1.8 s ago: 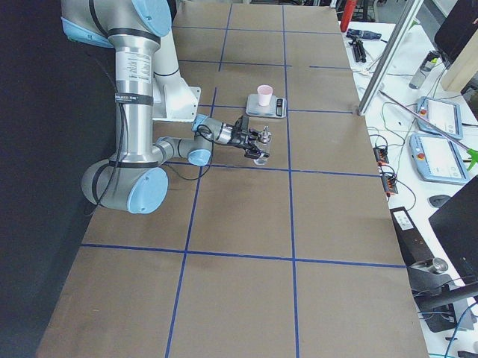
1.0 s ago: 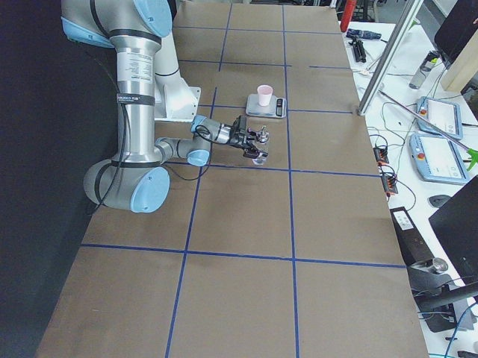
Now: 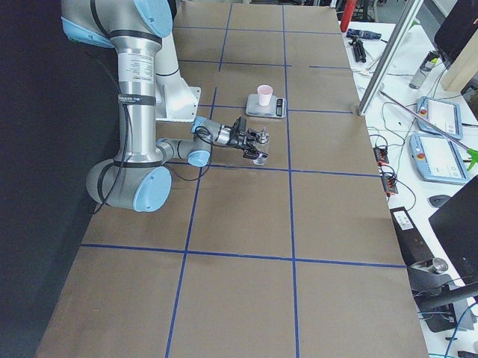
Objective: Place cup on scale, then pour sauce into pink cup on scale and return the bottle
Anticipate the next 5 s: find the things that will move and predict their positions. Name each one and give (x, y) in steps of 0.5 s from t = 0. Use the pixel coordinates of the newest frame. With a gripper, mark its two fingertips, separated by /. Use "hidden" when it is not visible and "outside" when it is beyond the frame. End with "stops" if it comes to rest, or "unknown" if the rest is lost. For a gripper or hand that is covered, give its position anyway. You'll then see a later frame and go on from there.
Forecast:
black robot gripper: (267, 156)/(267, 144) (267, 158)/(267, 146) (266, 161)/(266, 149) (266, 161)/(266, 148) (265, 162)/(266, 146) (263, 160)/(263, 144) (260, 157)/(260, 141) (256, 157)/(256, 140) (251, 162)/(251, 145) (250, 176)/(250, 157) (261, 188)/(260, 168)

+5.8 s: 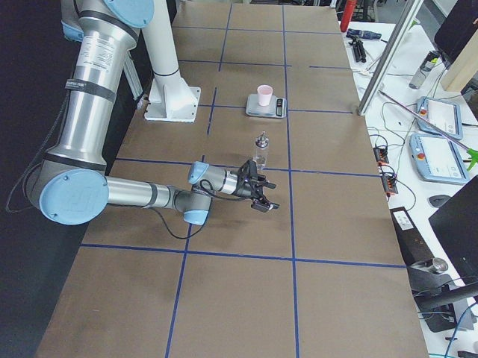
black robot gripper: (279, 207)/(276, 186) (294, 217)/(289, 195) (301, 221)/(297, 199) (297, 226)/(294, 207) (287, 232)/(285, 217) (252, 251)/(252, 236) (250, 252)/(250, 237) stops

